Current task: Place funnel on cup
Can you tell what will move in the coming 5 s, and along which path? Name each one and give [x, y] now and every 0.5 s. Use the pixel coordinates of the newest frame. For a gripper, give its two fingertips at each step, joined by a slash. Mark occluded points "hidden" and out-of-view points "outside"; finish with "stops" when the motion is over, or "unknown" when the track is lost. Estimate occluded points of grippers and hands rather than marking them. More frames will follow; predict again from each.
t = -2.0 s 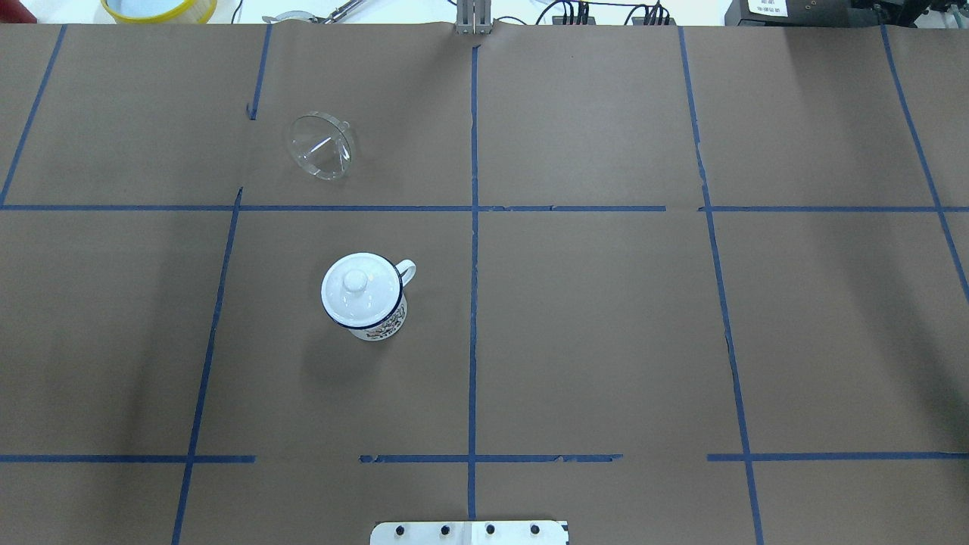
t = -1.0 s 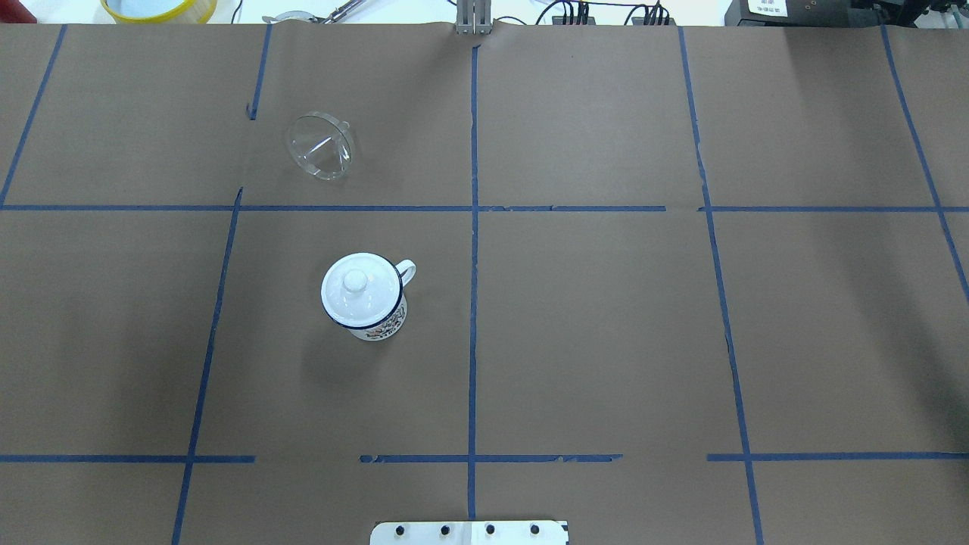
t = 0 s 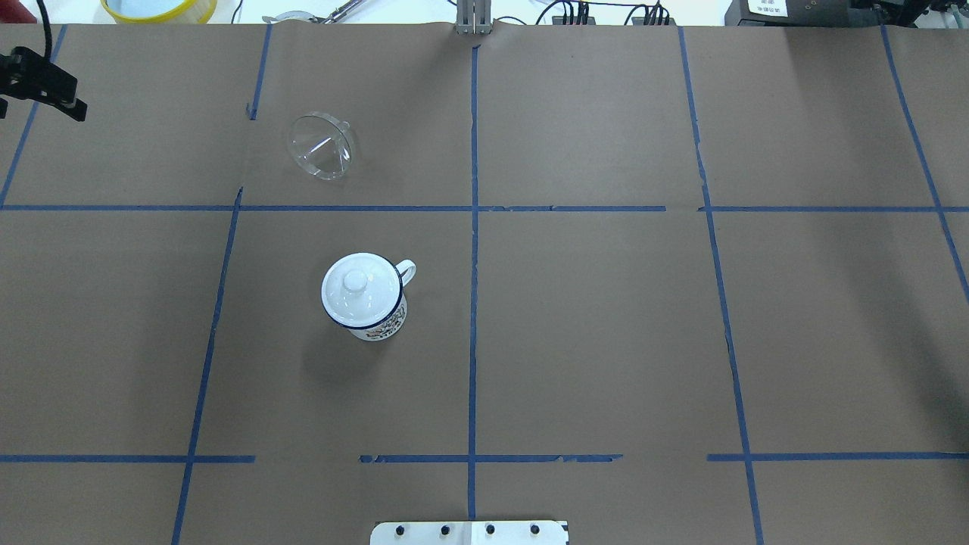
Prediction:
robot's left gripper: [5, 111]/[78, 114] [90, 134]/[161, 139] [204, 196]/[274, 192] [279, 251]/[347, 244] [315, 280]/[374, 274] [326, 286]/[374, 280] [332, 286]/[371, 282] [333, 286]/[371, 282] [337, 285]/[372, 281] stops

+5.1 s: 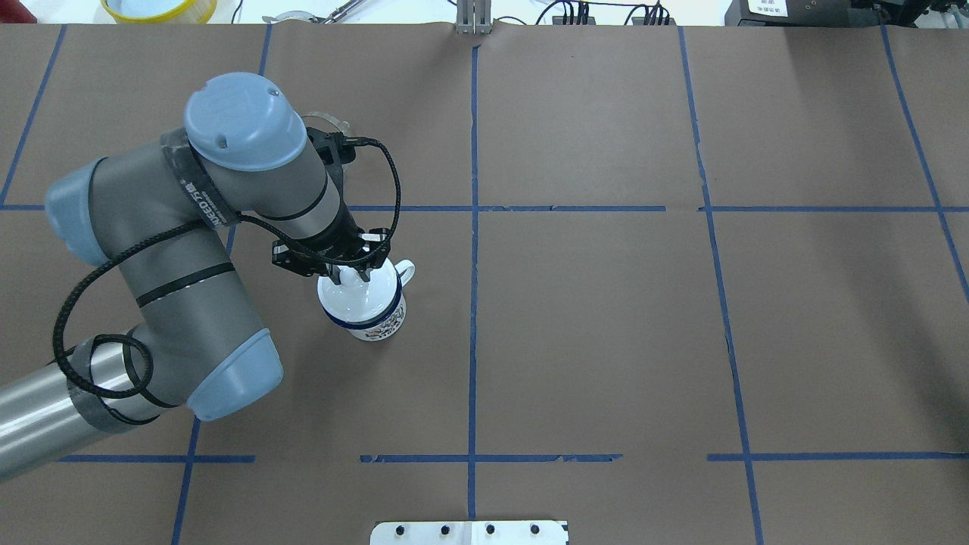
white round lid with knob: [356, 285] [306, 237] [256, 230] [267, 251] [268, 258] stops
robot's left gripper: [340, 277]/[364, 275] [281, 221]/[308, 218] [237, 223]/[263, 222] [251, 246]/[275, 245] [252, 251]/[275, 251] [250, 255]/[272, 255] [236, 254]/[280, 253] [207, 218]/[270, 211] [216, 176]/[270, 145] [253, 145]/[292, 103] [292, 148]/[325, 105]

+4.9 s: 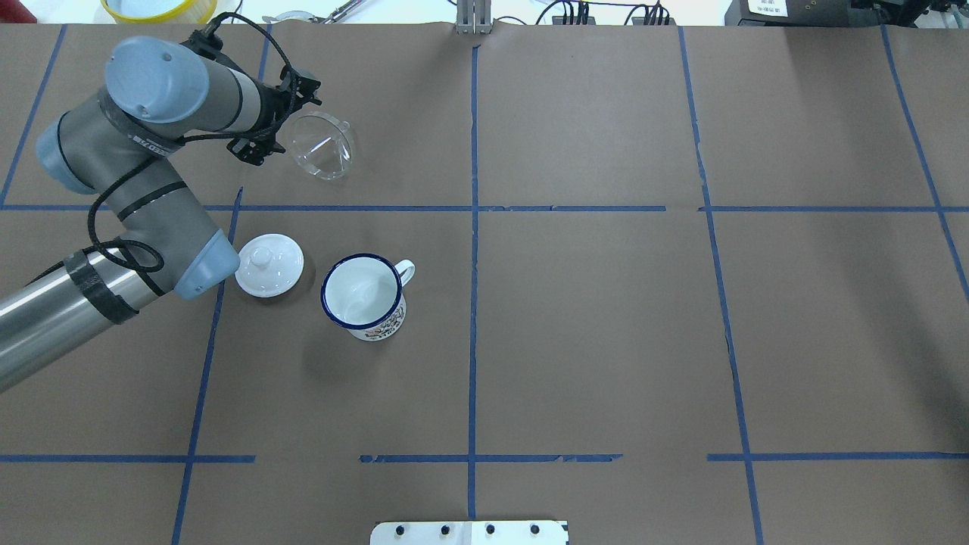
clear glass funnel: [322, 145] [322, 145] [322, 145] [319, 136] [302, 117] [264, 119] [273, 175] [300, 221] hidden hidden hidden
robot's left gripper: [282, 146]/[316, 103] [311, 149]/[342, 106] [325, 142]/[351, 105] [336, 121]/[341, 115] [322, 86]/[325, 80] [287, 88]/[293, 83] [313, 153]/[320, 150] [352, 239]/[360, 238] [364, 265]/[372, 264] [369, 278]/[376, 278] [368, 280]/[380, 281]

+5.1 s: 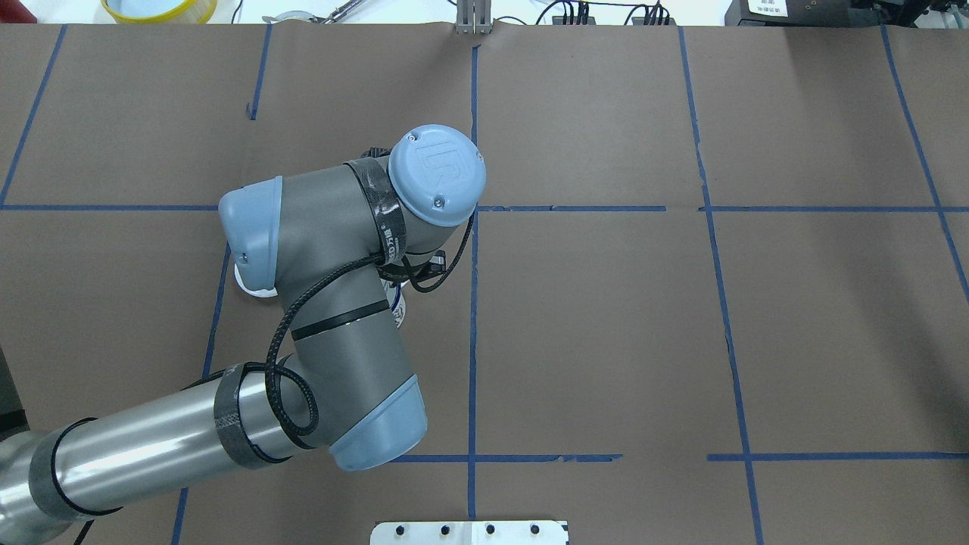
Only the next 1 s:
robot's left gripper: [364, 279]/[387, 281] [346, 270]/[412, 274] [298, 177]/[370, 176]

